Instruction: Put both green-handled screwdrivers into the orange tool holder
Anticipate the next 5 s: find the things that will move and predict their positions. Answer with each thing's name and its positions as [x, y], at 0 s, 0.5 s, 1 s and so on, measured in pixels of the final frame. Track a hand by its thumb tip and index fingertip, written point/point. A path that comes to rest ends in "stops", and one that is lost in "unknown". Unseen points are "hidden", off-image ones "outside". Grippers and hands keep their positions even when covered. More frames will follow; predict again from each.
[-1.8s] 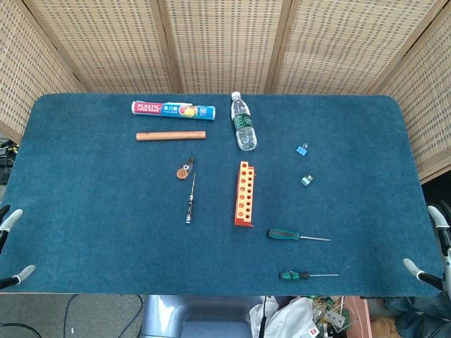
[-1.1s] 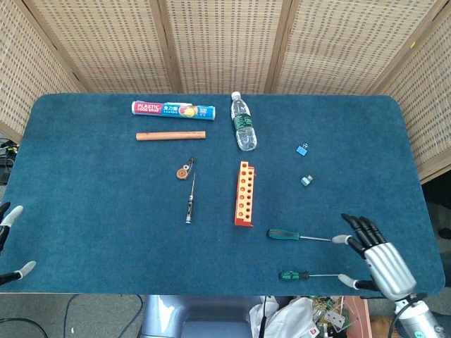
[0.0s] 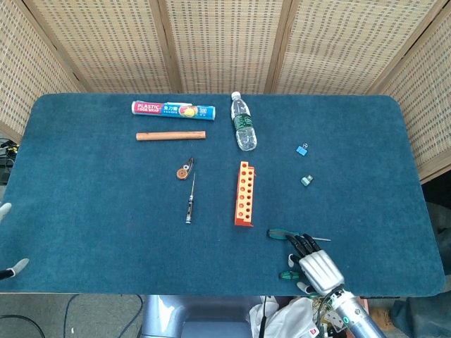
green and black screwdriver: [303, 275] [303, 275] [302, 274] [295, 270] [288, 252] [277, 226] [258, 208] [247, 202] [244, 202] [244, 204] [243, 206]
right robot hand: [297, 283]/[291, 266] [295, 281]/[288, 268] [294, 280]/[288, 268] [287, 275]/[280, 265] [287, 257]/[280, 246] [280, 231]/[272, 218] [261, 213]/[254, 200] [249, 207]/[243, 195] [247, 207]/[240, 195] [246, 209]/[239, 197] [245, 211]/[237, 200]

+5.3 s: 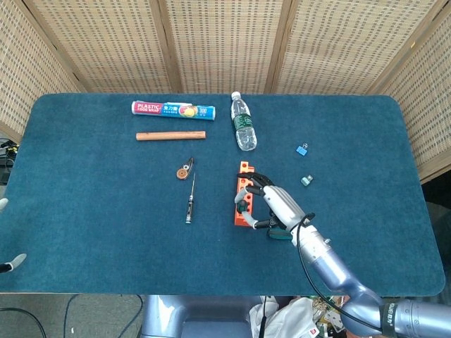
right robot hand: [243, 212]/[236, 201] [243, 212]/[237, 201] [243, 214]/[237, 204] [242, 216]/[236, 206] [241, 219]/[235, 209] [242, 222]/[235, 204] [252, 231]/[246, 205] [269, 246]/[264, 213] [271, 246]/[268, 219] [276, 244]/[273, 222] [277, 241]/[276, 225]

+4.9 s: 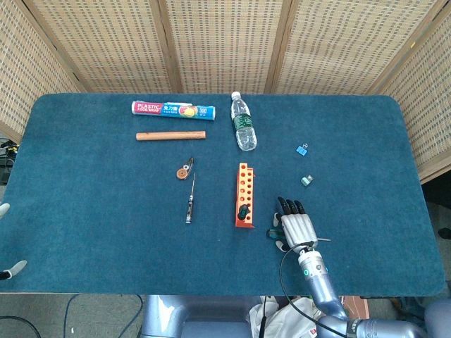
teal-green handled screwdriver: [292, 236] [292, 235] [287, 230] [276, 206] [262, 183] [254, 175] [249, 177] [247, 177] [242, 177] [243, 177] [248, 176]
right robot hand: [277, 242]/[276, 225] [277, 240]/[277, 226] [273, 234]/[273, 220] [271, 212]/[273, 196] [260, 189]/[263, 174] [253, 180]/[256, 164] [248, 183]/[250, 166] [245, 182]/[247, 165] [240, 183]/[242, 167] [240, 183]/[242, 167] [245, 182]/[247, 166]

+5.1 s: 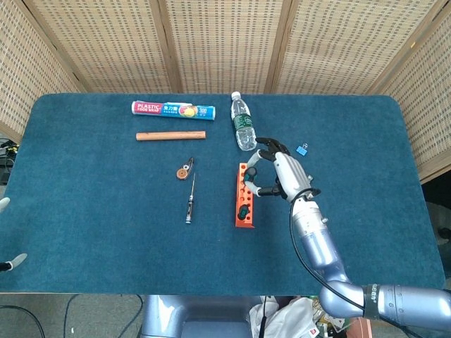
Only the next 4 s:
teal-green handled screwdriver: [249, 176] [247, 179] [242, 182] [240, 185] [237, 187] [234, 188] stops
orange tool holder: [245, 196] [245, 196] [245, 196] [244, 196] [241, 197] [236, 198] stops
right robot hand: [246, 182]/[248, 166] [244, 184]/[246, 169] [239, 189]/[240, 174] [237, 191]/[238, 176] [235, 193]/[235, 178] [232, 195]/[233, 180] [236, 196]/[236, 177] [268, 197]/[270, 165] [347, 210]/[354, 159]

